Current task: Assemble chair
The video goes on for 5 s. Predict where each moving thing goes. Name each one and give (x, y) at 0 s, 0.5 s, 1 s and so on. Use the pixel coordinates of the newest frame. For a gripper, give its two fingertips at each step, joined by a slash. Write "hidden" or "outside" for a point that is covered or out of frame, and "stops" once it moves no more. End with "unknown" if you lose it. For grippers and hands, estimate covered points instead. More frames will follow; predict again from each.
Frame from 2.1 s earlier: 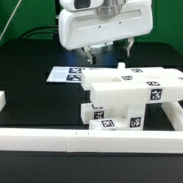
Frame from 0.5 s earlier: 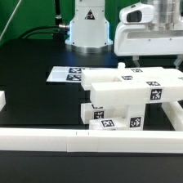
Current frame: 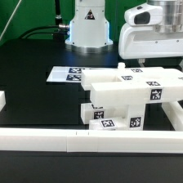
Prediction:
gripper: (149, 75)/(176, 74) (147, 78)/(174, 77) (147, 82)/(173, 81) (148, 83)/(174, 82) (149, 82)/(176, 81) (151, 81)/(178, 80) (153, 81)/(180, 79) (154, 85)/(180, 83) (153, 85)/(179, 84) (151, 89)/(176, 87) (151, 89)/(171, 88)

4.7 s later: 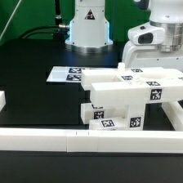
white cube nut with markers: hidden hidden hidden (155, 59) (148, 49) (145, 53) (142, 56) (141, 59) (140, 63) (138, 68) (137, 70)
gripper: (149, 89)/(175, 88) (153, 89)/(168, 88) (154, 84)/(166, 83) (146, 53)/(158, 52) (141, 51)/(154, 50) (133, 57)/(148, 55) (132, 61)/(147, 58) (131, 66)/(145, 62) (130, 68)/(144, 64) (127, 73)/(141, 69) (127, 75)/(141, 72)

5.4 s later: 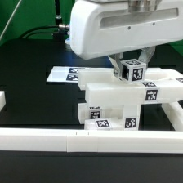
white cube nut with markers: (134, 71) (133, 71) (132, 72) (131, 73) (131, 73) (130, 73) (130, 73) (130, 74) (130, 74) (131, 74) (132, 74)
gripper: (124, 76)/(137, 72) (123, 76)/(137, 72) (122, 75)/(137, 73) (123, 75)/(140, 76) (124, 75)/(144, 78) (118, 74)/(157, 78) (115, 76)/(153, 72) (116, 79)/(142, 74) (122, 78)/(136, 75) (122, 78)/(140, 77) (124, 76)/(141, 78)

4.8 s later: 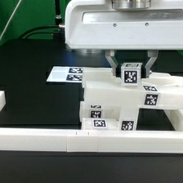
white cube nut with markers: (131, 74) (133, 74) (134, 74) (134, 74) (134, 74) (133, 74) (131, 74) (132, 74) (133, 74) (137, 75) (140, 75)
white chair frame with markers: (130, 98) (135, 98) (137, 98) (137, 98) (136, 98) (136, 98) (135, 98) (135, 98) (137, 98) (138, 98) (139, 98)
gripper: (122, 77)/(140, 77) (128, 76)/(142, 78) (121, 75)/(148, 80) (117, 76)/(154, 79) (114, 76)/(155, 75) (117, 79)/(147, 75) (124, 78)/(140, 76) (123, 77)/(141, 77) (125, 77)/(142, 78) (134, 76)/(144, 79) (131, 74)/(155, 80)

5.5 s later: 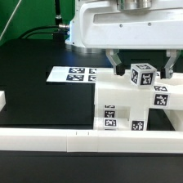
white cube nut with markers: (144, 75) (144, 75) (146, 75) (143, 76) (142, 77) (143, 77) (144, 78) (144, 78) (142, 78) (138, 78) (138, 77)
white chair frame with markers: (141, 98) (141, 98) (142, 98) (141, 99) (140, 99) (140, 99) (140, 99) (140, 99) (139, 99) (136, 99) (136, 99)
gripper: (124, 75)/(162, 77) (125, 77)/(165, 76) (137, 77)/(154, 77) (134, 78)/(151, 79) (136, 78)/(152, 80) (139, 78)/(148, 81) (132, 76)/(160, 81) (124, 77)/(165, 78) (122, 79)/(163, 76) (125, 80)/(146, 77) (128, 79)/(144, 78)

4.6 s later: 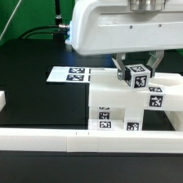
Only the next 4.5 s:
white cube nut with markers: (138, 77) (138, 77) (138, 78) (139, 78) (153, 77) (144, 76) (136, 75) (128, 75) (125, 74) (125, 74)
white chair frame with markers: (136, 99) (136, 99) (137, 99) (137, 99) (144, 97) (137, 96) (134, 96) (131, 96) stops
gripper: (125, 80)/(146, 77) (128, 79)/(144, 78) (129, 78)/(147, 79) (128, 79)/(148, 80) (120, 77)/(162, 78) (116, 79)/(157, 77) (106, 81)/(143, 76) (117, 81)/(153, 75) (114, 76)/(147, 70) (113, 80)/(140, 73)

